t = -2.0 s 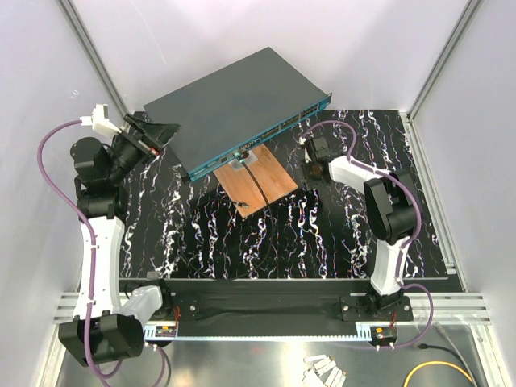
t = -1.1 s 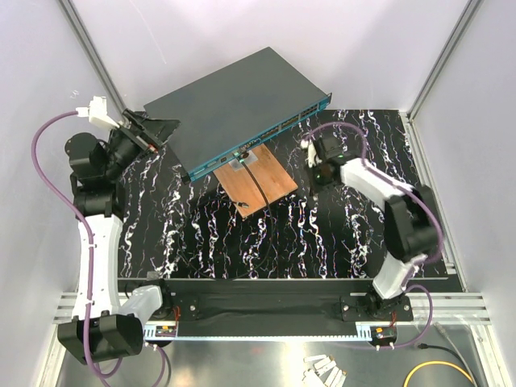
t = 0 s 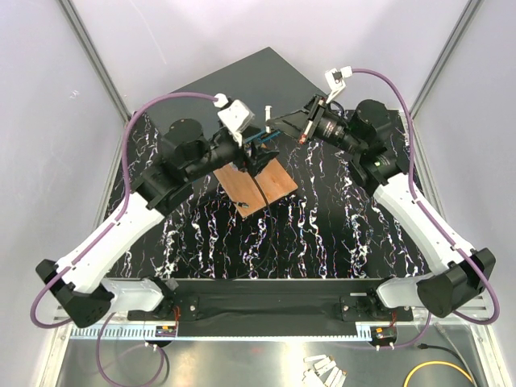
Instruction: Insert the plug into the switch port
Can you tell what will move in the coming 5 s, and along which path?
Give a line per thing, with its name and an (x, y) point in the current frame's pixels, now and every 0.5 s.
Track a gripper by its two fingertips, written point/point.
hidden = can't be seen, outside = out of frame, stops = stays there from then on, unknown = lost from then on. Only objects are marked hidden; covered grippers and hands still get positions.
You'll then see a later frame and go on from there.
small silver plug module: (268, 119) (264, 124) (268, 122) (260, 142) (265, 167) (268, 172) (274, 169) (281, 165) (271, 158) (264, 158) (257, 158)
robot's left gripper: (260, 130)/(277, 149) (259, 124)/(273, 136) (265, 130)/(265, 130) (254, 146)/(254, 146) (259, 166)/(259, 166) (262, 170)/(262, 170) (261, 166)/(262, 175) (202, 114)/(228, 132) (164, 149)/(177, 138) (170, 154)/(179, 138) (175, 159)/(180, 142)
robot's right gripper: (269, 122)/(269, 122) (265, 128)/(265, 128) (267, 127)/(267, 127) (275, 155)/(286, 143) (278, 180)/(284, 166) (271, 186)/(275, 173) (271, 178)/(271, 178) (286, 172)/(286, 172) (268, 164)/(268, 164) (264, 164)/(264, 163) (261, 163)/(261, 163)

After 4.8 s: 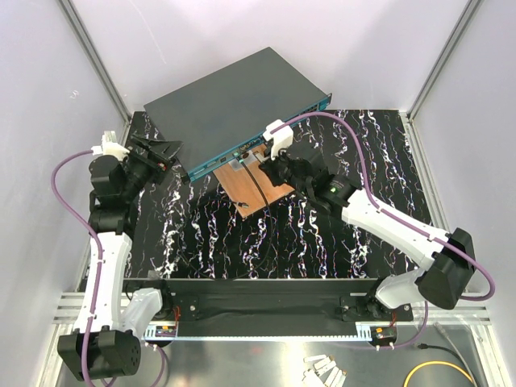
small silver plug module: (260, 158) (254, 157) (252, 155) (252, 155) (252, 154) (250, 153) (247, 151) stops
robot's right gripper: (264, 164)/(264, 164) (258, 163)/(258, 163) (256, 160)/(257, 160) (256, 160)/(256, 160) (256, 159)/(256, 159) (254, 157)/(254, 157) (250, 154)/(251, 153) (247, 160)/(258, 152) (259, 168)/(270, 160) (256, 162)/(259, 161) (252, 156)/(252, 155)

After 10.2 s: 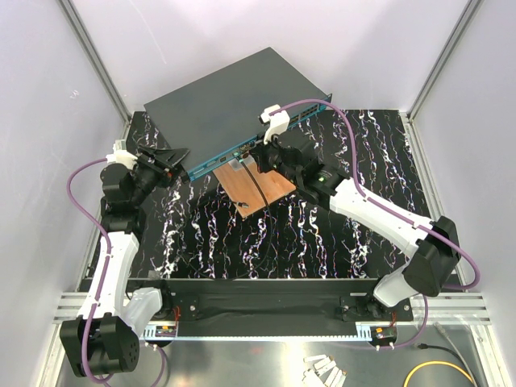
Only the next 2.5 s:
robot's left gripper: (185, 161)/(187, 149) (185, 160)/(187, 149) (185, 160)/(187, 149) (185, 161)/(187, 149) (170, 162)/(173, 146) (136, 173)/(155, 162)
robot's right gripper: (251, 150)/(251, 150) (251, 148)/(251, 148) (250, 147)/(250, 147) (251, 149)/(251, 149) (281, 153)/(286, 151) (321, 160)/(347, 157)

